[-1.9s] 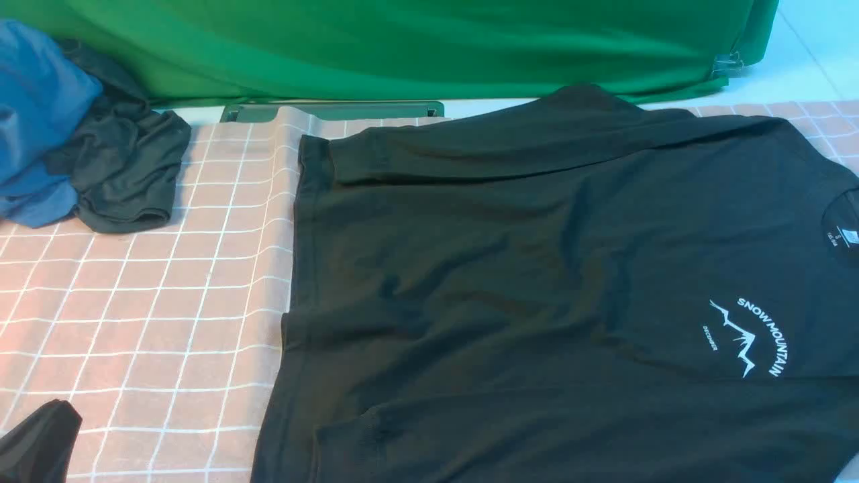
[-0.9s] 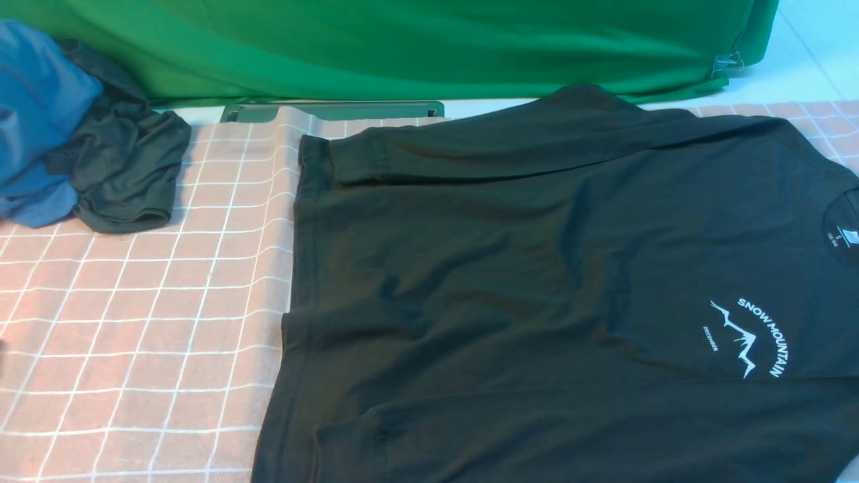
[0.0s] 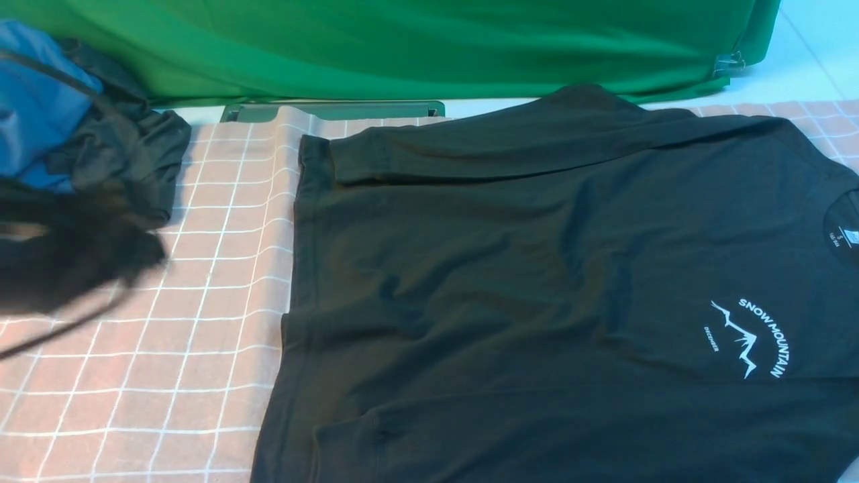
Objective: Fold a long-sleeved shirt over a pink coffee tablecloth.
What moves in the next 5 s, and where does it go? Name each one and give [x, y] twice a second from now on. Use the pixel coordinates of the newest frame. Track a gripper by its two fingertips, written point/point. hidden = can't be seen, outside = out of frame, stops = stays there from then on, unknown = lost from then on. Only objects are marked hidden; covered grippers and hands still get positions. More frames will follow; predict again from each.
black long-sleeved shirt: [564, 303] [564, 303] [564, 303] [563, 302] [562, 301] [558, 297] [554, 291] stops
robot's left gripper: [147, 251]/[149, 250] [300, 446]/[302, 447] [307, 428]/[355, 432] [340, 452]/[349, 454] [330, 432]/[334, 433] [323, 264]/[327, 265] [329, 202]/[332, 202] [336, 191]/[339, 192] [325, 184]/[331, 185] [321, 211]/[331, 211] [550, 420]/[554, 421]
robot's right gripper: outside outside outside outside outside outside outside outside outside outside [819, 309]/[823, 308]

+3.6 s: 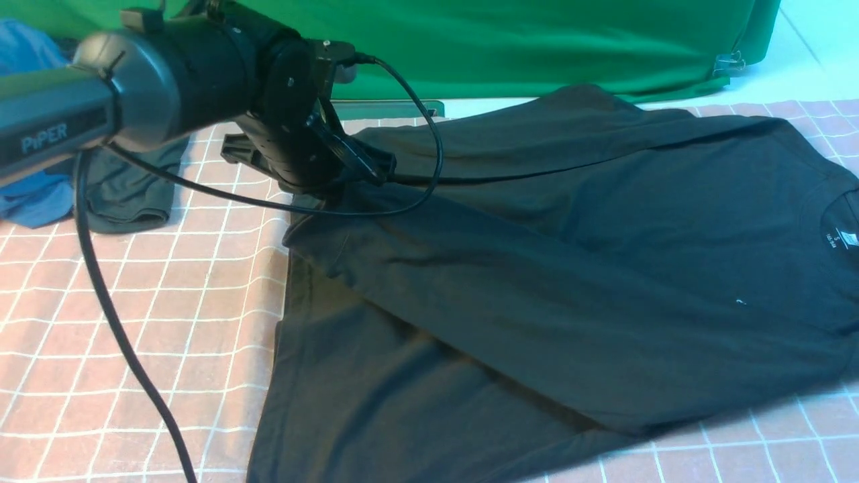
robot's left gripper: [329, 189]/[333, 189] [321, 183]/[333, 185] [366, 239]/[369, 239] [581, 429]/[593, 432] [613, 418]/[672, 426] [633, 397]/[669, 401] [664, 409]/[670, 410] [659, 407]/[665, 408] [588, 367]/[594, 368] [521, 302]/[529, 302] [513, 309]/[554, 313]
robot's right gripper: outside outside [844, 318]/[849, 317] [821, 306]/[825, 306] outside outside outside outside outside outside outside

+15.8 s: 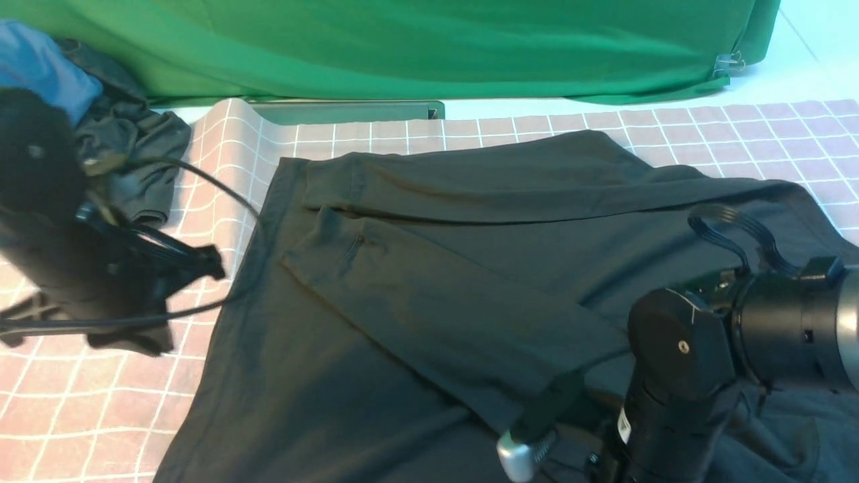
robot's left gripper: [163, 341]/[164, 341] [167, 329]/[169, 328] [168, 334]/[169, 334] [181, 328]/[183, 327] [279, 238]/[290, 236] [281, 246]/[328, 246] [288, 270]/[296, 271] [252, 265]/[265, 267] [269, 147]/[310, 142] [294, 194]/[330, 189] [320, 192]/[322, 191]
robot's right gripper: outside outside outside outside [810, 392]/[814, 390] [845, 385]/[849, 383] [845, 385]/[849, 382] [842, 381]/[846, 379] stops

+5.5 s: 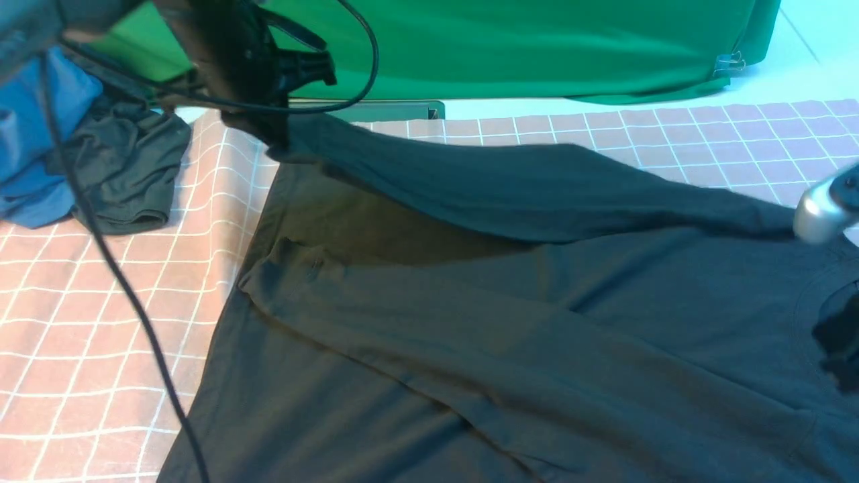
robot's left gripper: [274, 136]/[277, 135] [230, 225]/[233, 224] [220, 317]/[224, 316] [195, 328]/[228, 322] [296, 289]/[299, 288] [316, 339]/[317, 339] [318, 336]/[319, 336] [318, 337]/[319, 337] [318, 337]/[319, 337] [317, 339]/[318, 339] [307, 311]/[309, 311]
robot's right gripper: [833, 334]/[837, 331] [824, 279]/[828, 277] [816, 268]/[821, 266] [821, 261]/[826, 259] [789, 255]/[798, 255] [733, 259]/[760, 261] [733, 216]/[759, 216] [691, 223]/[730, 219] [716, 227]/[719, 227] [767, 224]/[771, 223] [768, 225]/[794, 218]

